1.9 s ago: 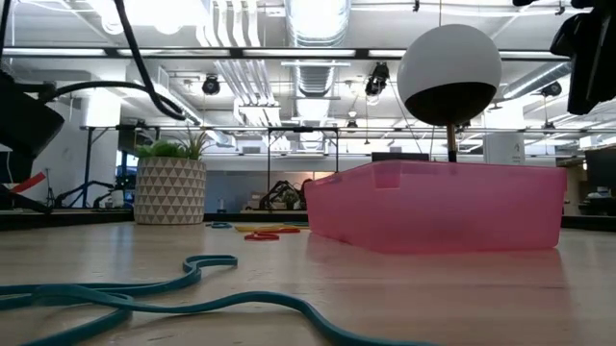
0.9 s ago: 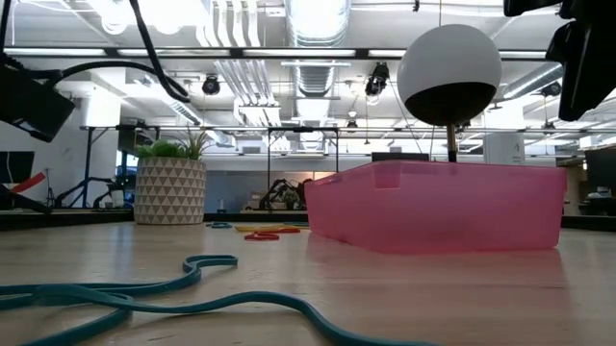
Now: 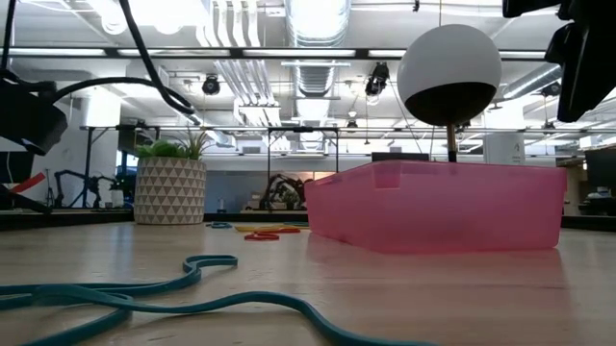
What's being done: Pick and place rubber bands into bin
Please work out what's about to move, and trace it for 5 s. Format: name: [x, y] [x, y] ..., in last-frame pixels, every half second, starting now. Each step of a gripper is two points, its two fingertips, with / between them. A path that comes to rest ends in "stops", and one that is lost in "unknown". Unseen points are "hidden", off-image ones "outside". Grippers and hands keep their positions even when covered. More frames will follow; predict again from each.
teal rubber band: [212, 317] [212, 317] [212, 317] [212, 317] [212, 317] [212, 317] [212, 317] [212, 317] [212, 317] [213, 316] [234, 294]
robot's left gripper: outside [170, 115]/[170, 115] [375, 33]/[375, 33] [377, 155]/[381, 150] [256, 72]/[245, 53] [132, 87]/[121, 61] [8, 45]/outside [13, 47]/outside [12, 48]/outside [11, 51]/outside [9, 57]/outside
robot's right gripper: [576, 113]/[564, 122] [577, 114]/[564, 124] outside/[607, 127] outside/[614, 138] [481, 73]/[455, 97] [474, 59]/[397, 101] outside/[398, 127] outside/[383, 269] [445, 324]/[295, 243] outside/[359, 325] outside

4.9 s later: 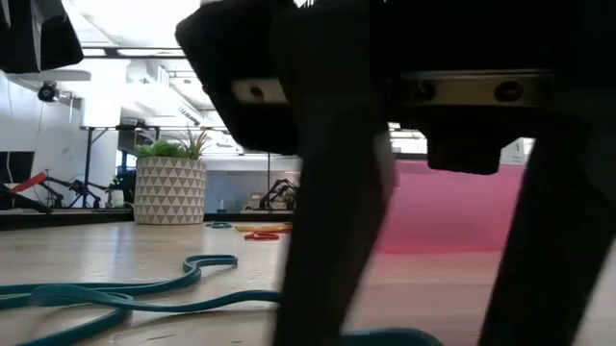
teal rubber band: [218, 316] [301, 207] [384, 99] hidden hidden hidden hidden hidden hidden hidden hidden
teal rubber band: hidden hidden hidden hidden hidden hidden hidden [58, 248] [229, 193] [367, 148] hidden
robot's left gripper: [10, 56]/outside [32, 65]/[4, 28] [87, 55]/[71, 20] [99, 68]/[92, 36] outside outside outside outside [285, 157]/[285, 157] [394, 68]/[394, 68] [376, 161]/[381, 156]
robot's right gripper: outside [541, 299]/[540, 299] outside [429, 153]/[427, 153] [471, 127]/[450, 121] [508, 105]/[475, 99] [506, 112]/[475, 105] [501, 111]/[475, 107] [508, 116]/[488, 115] [588, 126]/[555, 128] [596, 163]/[563, 155]

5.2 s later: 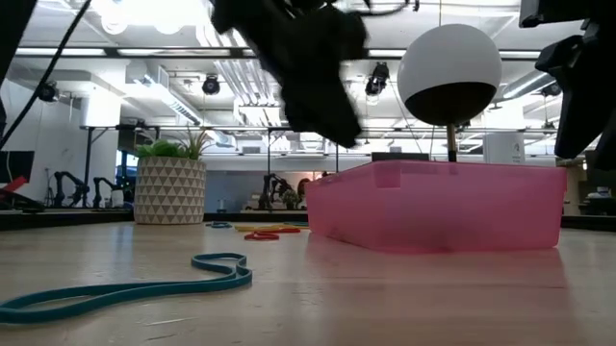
teal rubber band: [126, 289] [126, 289] [126, 289] [124, 289] [108, 277] [107, 282] [113, 291] [113, 291] [113, 291] [68, 255] [219, 170]
robot's left gripper: [356, 145]/[359, 134] [173, 109]/[103, 99] [249, 196]/[184, 206] [214, 278]/[154, 288] [66, 281]/[66, 281] [211, 16]/[211, 16] [236, 175]/[214, 170] [223, 233]/[162, 228] [217, 288]/[178, 295] [144, 289]/[143, 289] [288, 63]/[288, 63]
robot's right gripper: [594, 167]/[562, 158] [564, 156]/[526, 150] [563, 139]/[523, 141] [557, 128]/[521, 135] [539, 133]/[509, 138] [502, 146]/[485, 147] [496, 148]/[480, 149] [497, 151]/[482, 151] [499, 153]/[483, 153] [499, 153]/[483, 153] [506, 158]/[489, 157]

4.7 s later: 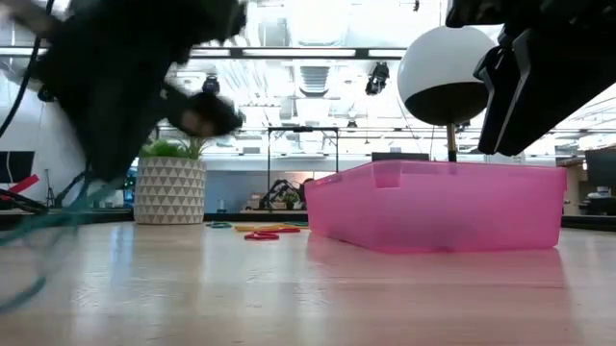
teal rubber band: [46, 236] [335, 126] hidden hidden hidden hidden hidden hidden hidden hidden hidden
red rubber band: [270, 235] [270, 235] [270, 235] [270, 235] [270, 235] [270, 235] [254, 232] [237, 230] [228, 236] stops
robot's left gripper: [110, 190]/[110, 190] [357, 49]/[357, 49] [390, 143]/[394, 140] [268, 159]/[283, 157] [252, 210]/[270, 210] [262, 225]/[281, 226] [255, 251]/[266, 253] [215, 276]/[215, 276] [324, 59]/[324, 59] [243, 189]/[240, 186] [237, 243]/[229, 247]
robot's right gripper: [499, 154]/[483, 153] [569, 161]/[536, 167] outside [576, 165]/[550, 162] [606, 189]/[580, 185] outside/[609, 173] outside/[614, 175] outside/[614, 175] outside/[613, 177] stops

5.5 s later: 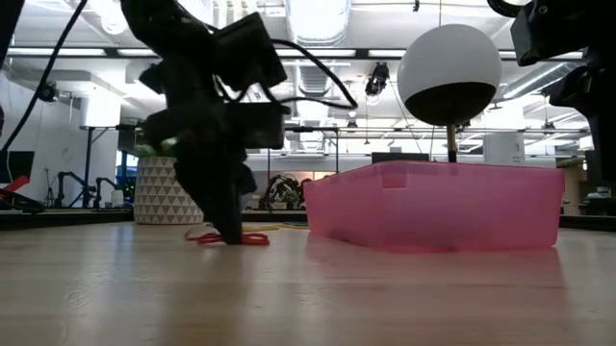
red rubber band: [227, 238] [375, 63] hidden hidden hidden hidden hidden hidden hidden hidden hidden
robot's left gripper: [223, 271]/[223, 271] [388, 27]/[388, 27] [400, 131]/[408, 123] [284, 103]/[288, 95] [226, 141]/[236, 128] [211, 100]/[223, 83] [196, 113]/[213, 98] [177, 129]/[191, 124] [179, 127]/[188, 127] [176, 133]/[182, 132] [177, 134]/[185, 132]
robot's right gripper: outside/[614, 183] outside/[614, 184] outside outside/[585, 186] [427, 122]/[436, 135] [329, 143]/[343, 151] [320, 169]/[334, 173] [321, 192]/[341, 196] [315, 181]/[331, 182] [346, 158]/[343, 152] [354, 182]/[348, 180]

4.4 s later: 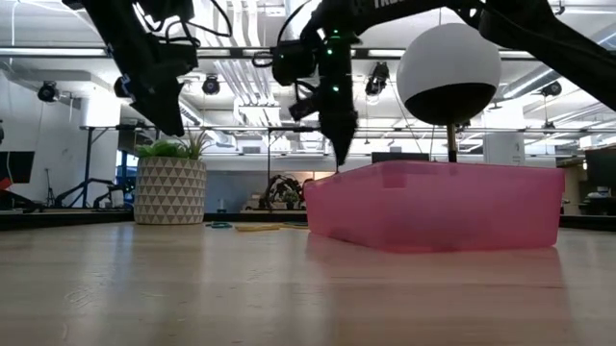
dark green rubber band: hidden hidden hidden hidden hidden hidden hidden [321, 177] [325, 100] [367, 65] hidden
robot's left gripper: [176, 132]/[183, 132] [175, 134]/[183, 132] [167, 151]/[176, 150] [172, 154]/[182, 151] [174, 154]/[185, 151] [174, 154]/[184, 151] [174, 154]/[184, 151] [175, 154]/[185, 151] [175, 155]/[184, 152] [187, 153]/[193, 147] [210, 117]/[212, 96]
robot's right gripper: [339, 163]/[340, 159] [351, 178]/[345, 176] [358, 204]/[353, 203] [345, 212]/[337, 207] [353, 220]/[346, 218] [350, 227]/[346, 226] [352, 230]/[352, 230] [320, 167]/[320, 167] [325, 83]/[325, 83] [375, 65]/[375, 65] [406, 167]/[406, 167]

